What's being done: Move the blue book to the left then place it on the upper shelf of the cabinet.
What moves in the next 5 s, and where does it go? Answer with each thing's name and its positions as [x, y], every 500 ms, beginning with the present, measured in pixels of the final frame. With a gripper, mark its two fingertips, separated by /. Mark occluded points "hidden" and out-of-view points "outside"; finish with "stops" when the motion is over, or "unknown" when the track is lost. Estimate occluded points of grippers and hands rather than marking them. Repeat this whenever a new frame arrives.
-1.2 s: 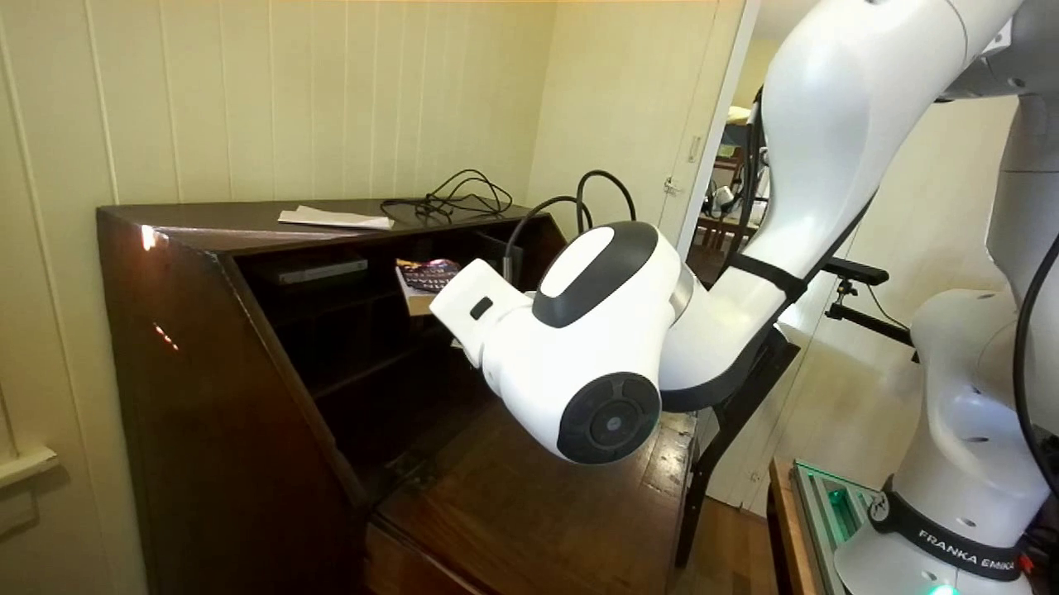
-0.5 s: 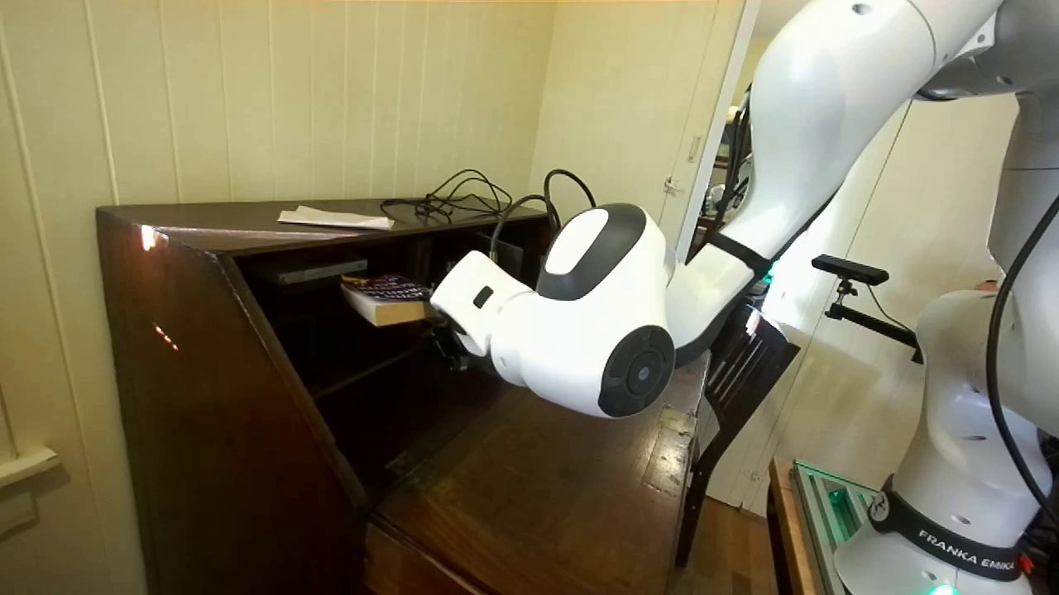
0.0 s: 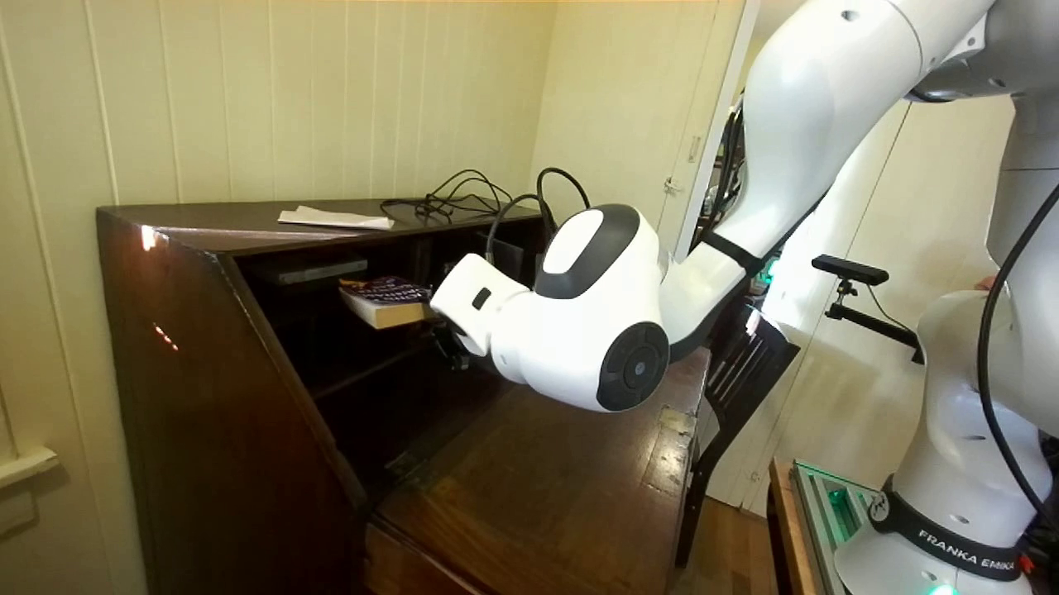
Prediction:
dark blue paperback book: [389, 301] [370, 291] [350, 281] [330, 292] [333, 310] [335, 310] [325, 307] [312, 304] [299, 301] [294, 297] [294, 307]
gripper: [422, 300]/[424, 318] [406, 302]/[409, 320] [385, 273]/[387, 292] [368, 283]/[367, 304] [379, 311]/[380, 331] [382, 309]/[385, 327] [374, 304]/[377, 322] [345, 292]/[348, 311] [332, 292]/[335, 311] [329, 288]/[333, 305] [323, 301]/[331, 326]

